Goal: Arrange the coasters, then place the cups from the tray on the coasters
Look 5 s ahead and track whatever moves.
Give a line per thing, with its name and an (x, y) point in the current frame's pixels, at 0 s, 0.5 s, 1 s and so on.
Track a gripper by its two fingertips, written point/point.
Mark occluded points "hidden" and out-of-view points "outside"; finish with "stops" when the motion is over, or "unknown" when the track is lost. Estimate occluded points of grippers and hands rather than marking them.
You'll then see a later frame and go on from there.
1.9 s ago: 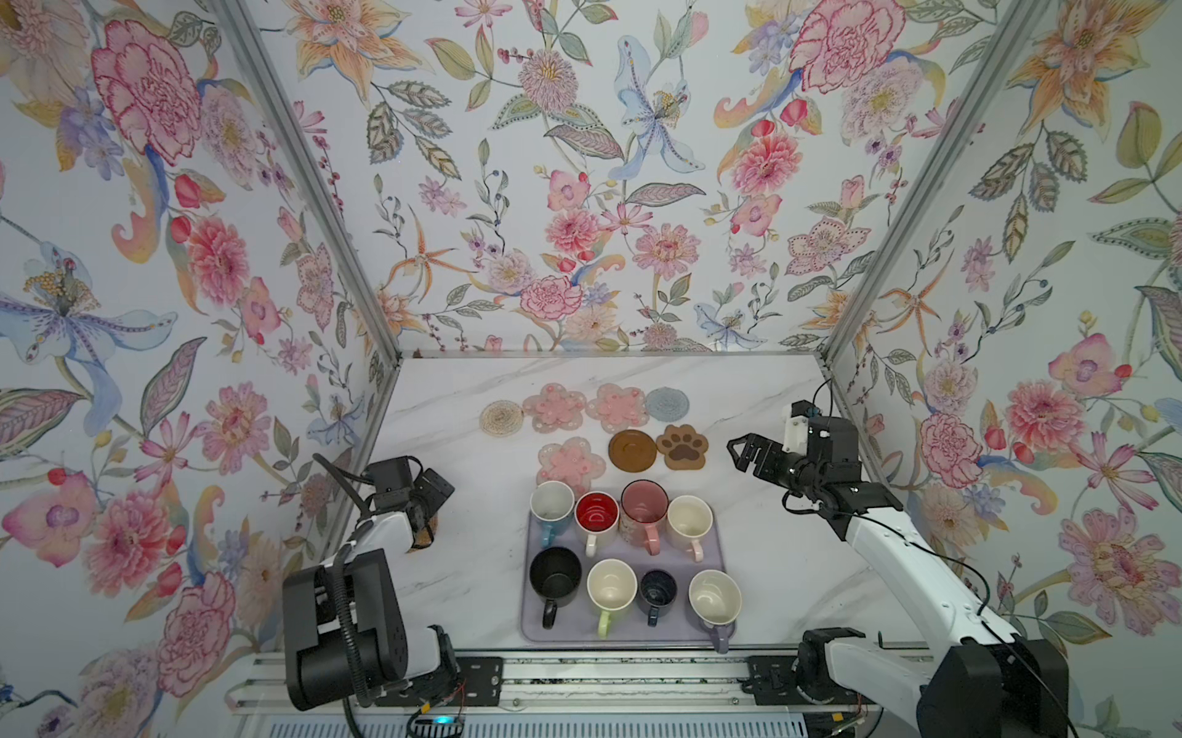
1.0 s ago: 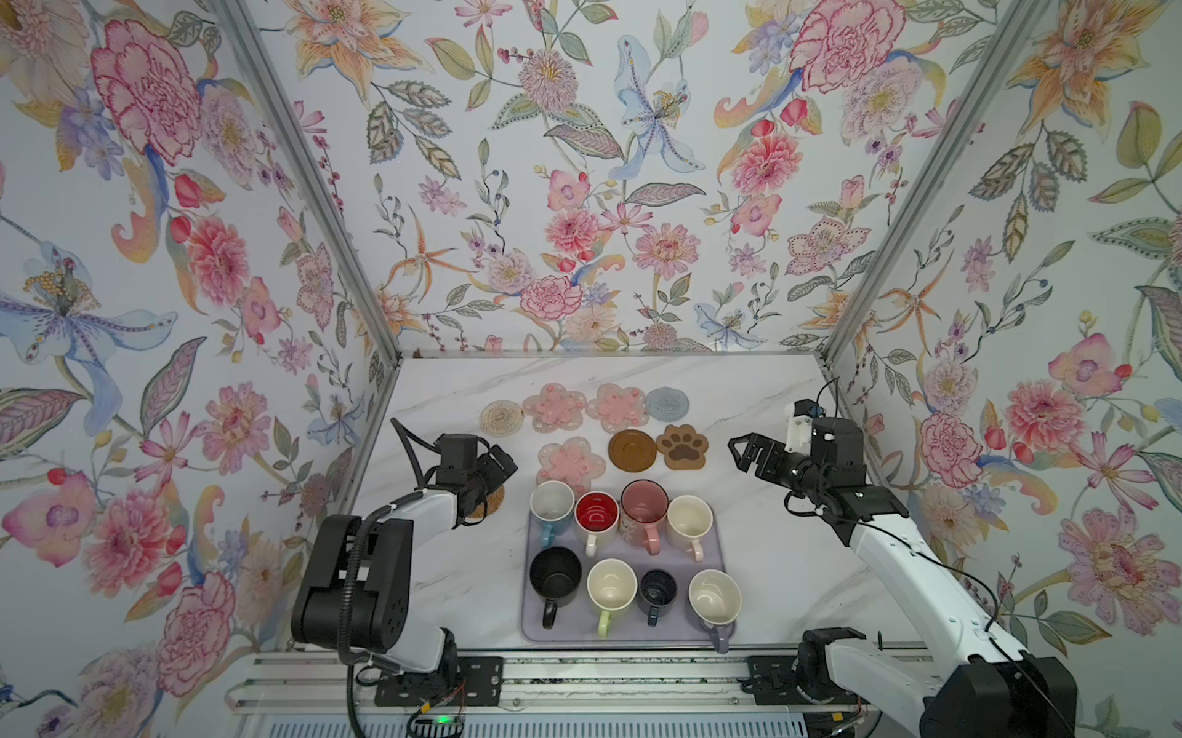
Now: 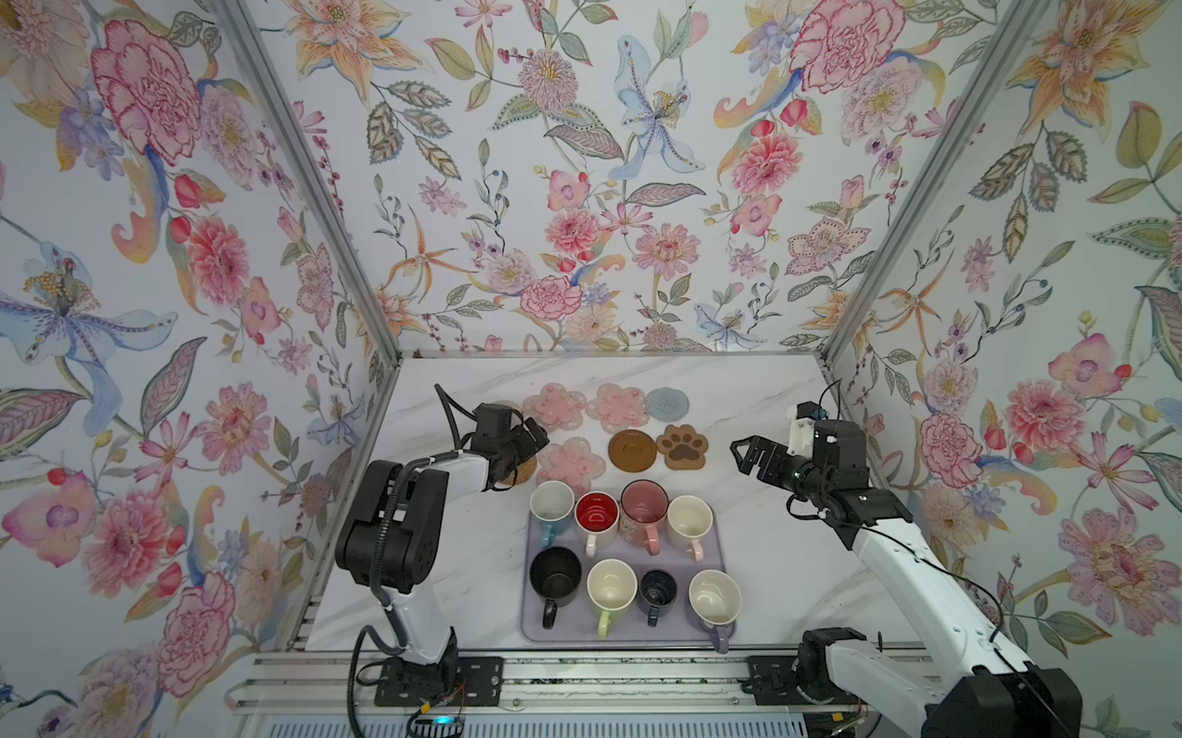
left gripper: (532, 419)/(549, 441) (534, 417)/(550, 439) (507, 438)/(519, 470) (486, 450)/(497, 491) stops
right gripper: (731, 443)/(742, 472) (733, 443)/(744, 472) (735, 443)/(745, 472) (733, 450)/(742, 480) (727, 500)/(738, 532) (721, 550)/(734, 585) (708, 592)/(722, 626) (706, 620)/(722, 648) (712, 630)/(727, 643) stops

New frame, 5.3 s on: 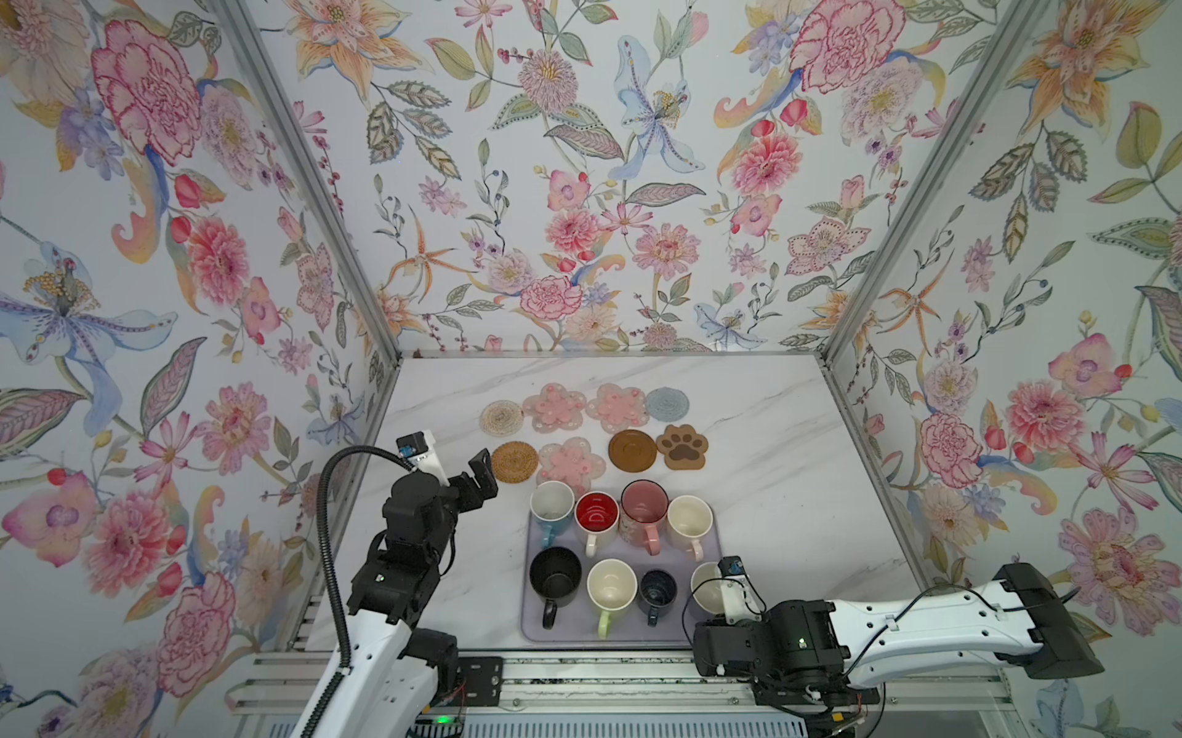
lavender mug with cream interior: (717, 592) (739, 546) (755, 496) (718, 435) (691, 396) (681, 392) (676, 391) stops
right gripper: (717, 635)/(726, 637) (734, 580)/(743, 583) (748, 526)/(757, 530) (713, 459)/(723, 461) (688, 414)/(697, 416) (679, 406)/(687, 410) (675, 405)/(682, 409) (671, 403)/(678, 406) (668, 389)/(673, 401) (664, 372)/(667, 394) (687, 405)/(690, 434)

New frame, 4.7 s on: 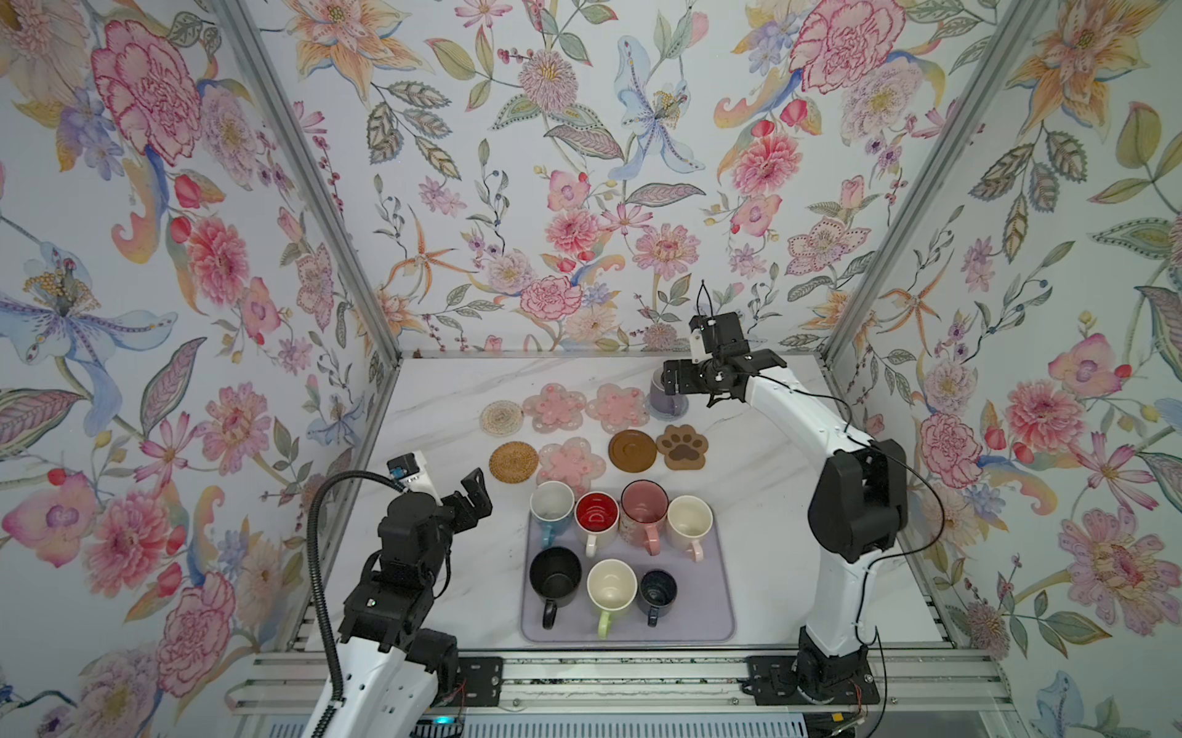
large black mug: (554, 577) (554, 577) (554, 577) (554, 577) (554, 577) (554, 575) (554, 573) (547, 570) (526, 563) (493, 533) (480, 482)
left gripper: (480, 469)/(491, 511) (482, 472)/(493, 513) (518, 498)/(521, 535) (555, 559)/(554, 590) (565, 601)/(559, 620) (561, 610)/(560, 622) (554, 611)/(560, 617) (542, 612)/(549, 618) (520, 607)/(527, 612) (490, 573)/(499, 577) (481, 517)/(490, 520)
right gripper: (663, 365)/(665, 391) (704, 432)/(707, 463) (714, 433)/(716, 465) (720, 435)/(718, 467) (722, 437)/(720, 468) (723, 438)/(720, 469) (724, 439)/(720, 470) (722, 439)/(720, 470) (724, 439)/(720, 470) (725, 439)/(723, 470) (730, 442)/(730, 473)

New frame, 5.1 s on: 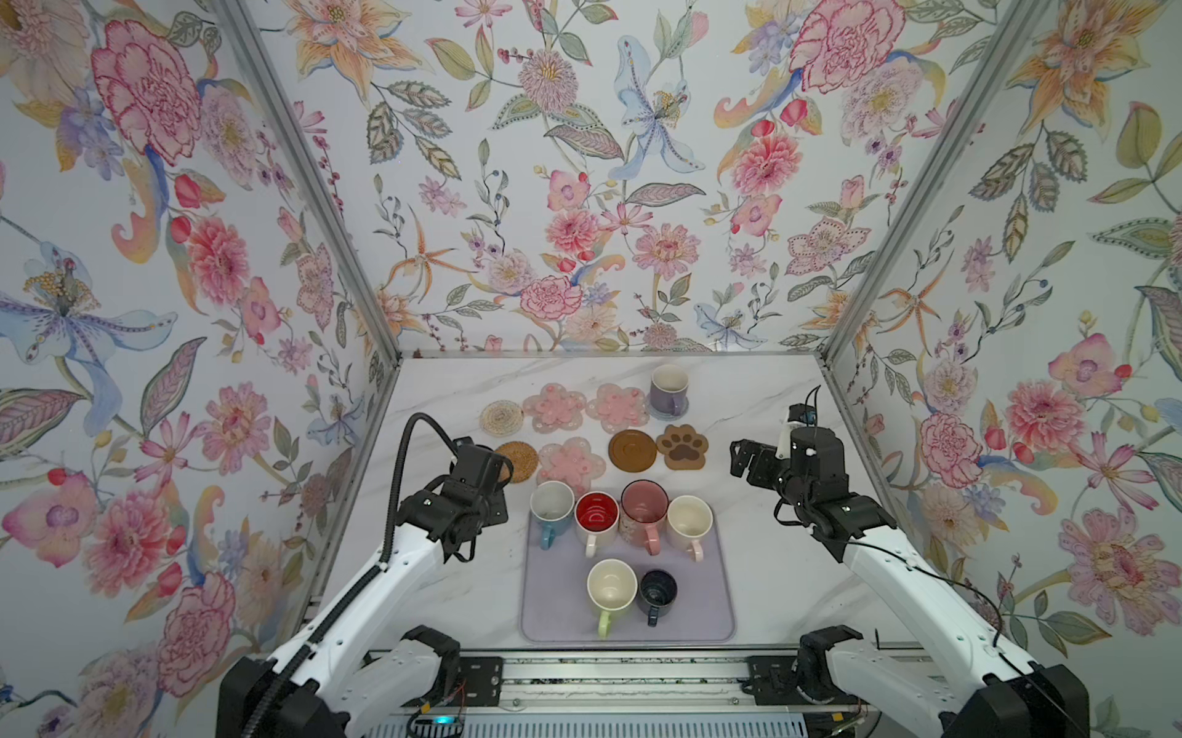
large black mug: (478, 470) (485, 405) (495, 397) stops
left gripper: (480, 506)/(489, 507) (489, 430)/(498, 430) (497, 417)/(506, 417) (497, 419)/(506, 419) (497, 419)/(506, 419) (499, 421)/(506, 421) (499, 419)/(509, 421) (508, 400)/(518, 426) (487, 446)/(497, 481) (486, 461)/(497, 498) (486, 463)/(495, 502)
right gripper: (731, 443)/(731, 474) (740, 451)/(740, 483) (744, 452)/(744, 483) (746, 454)/(746, 483) (744, 454)/(746, 483) (744, 454)/(744, 483) (744, 454)/(744, 483) (744, 454)/(744, 483) (742, 454)/(744, 484) (735, 465)/(741, 495) (704, 498)/(719, 532)

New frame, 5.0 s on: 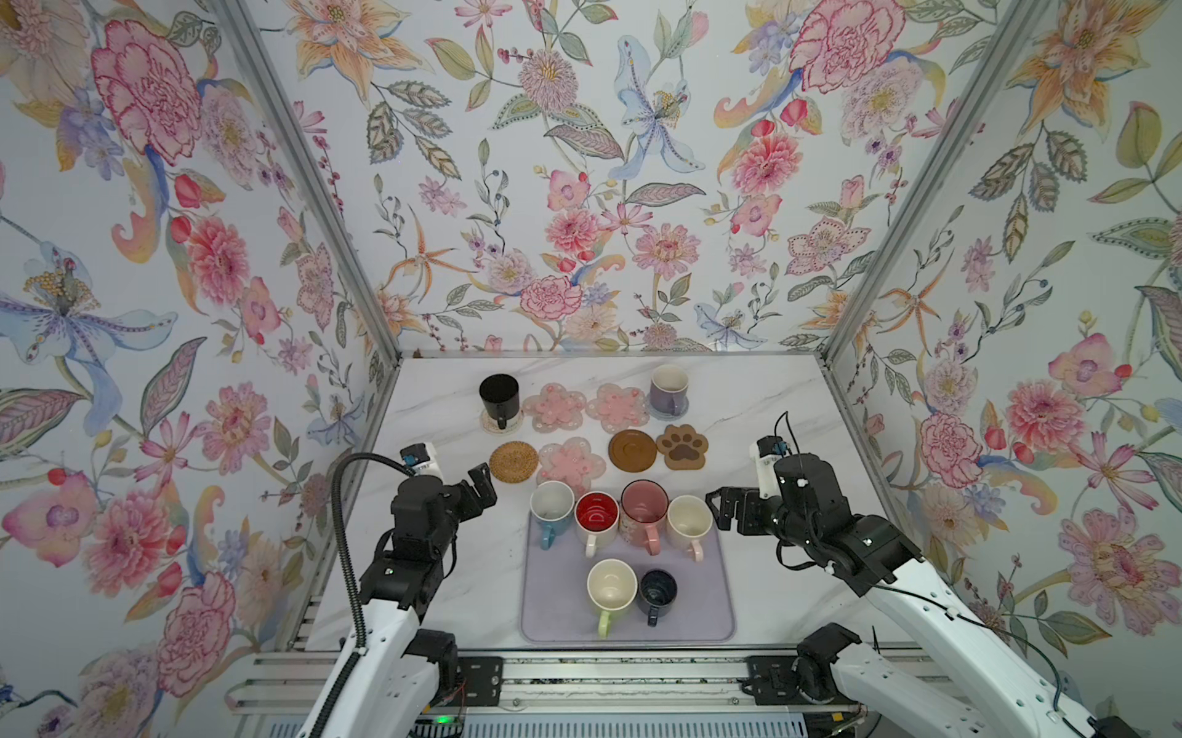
cream mug with pink handle: (689, 522) (689, 522) (689, 522) (689, 522) (700, 515) (722, 493) (721, 457) (702, 436) (692, 430) stops
right gripper: (706, 494)/(720, 530) (689, 541)/(702, 570) (691, 545)/(702, 564) (693, 550)/(702, 557) (701, 545)/(710, 551) (722, 527)/(730, 533) (718, 487)/(726, 491) (701, 459)/(709, 463) (692, 451)/(700, 455) stops

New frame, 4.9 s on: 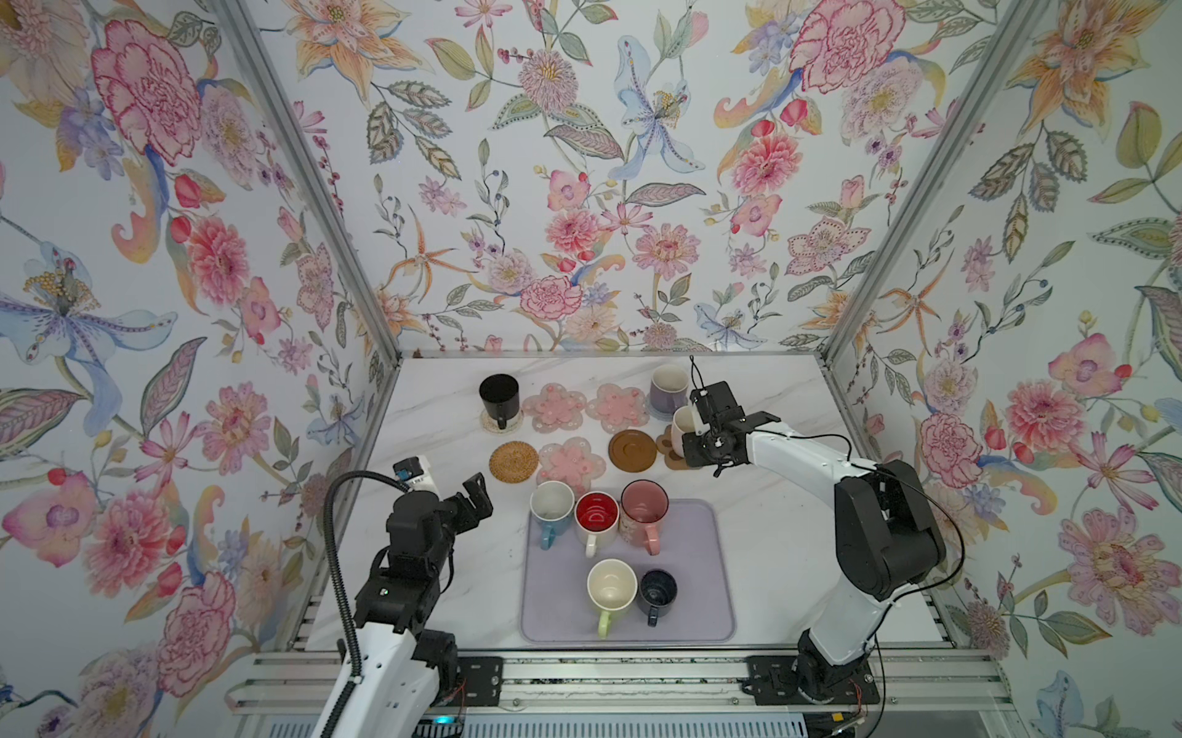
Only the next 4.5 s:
left gripper: (480, 472)/(491, 513) (480, 472)/(491, 513) (480, 474)/(491, 515) (487, 477)/(495, 516) (507, 488)/(508, 525) (544, 519)/(541, 556) (552, 530)/(550, 561) (549, 535)/(552, 553) stops
right gripper: (691, 450)/(698, 454) (689, 446)/(696, 456) (680, 424)/(685, 454) (707, 444)/(709, 476) (730, 444)/(728, 477) stops

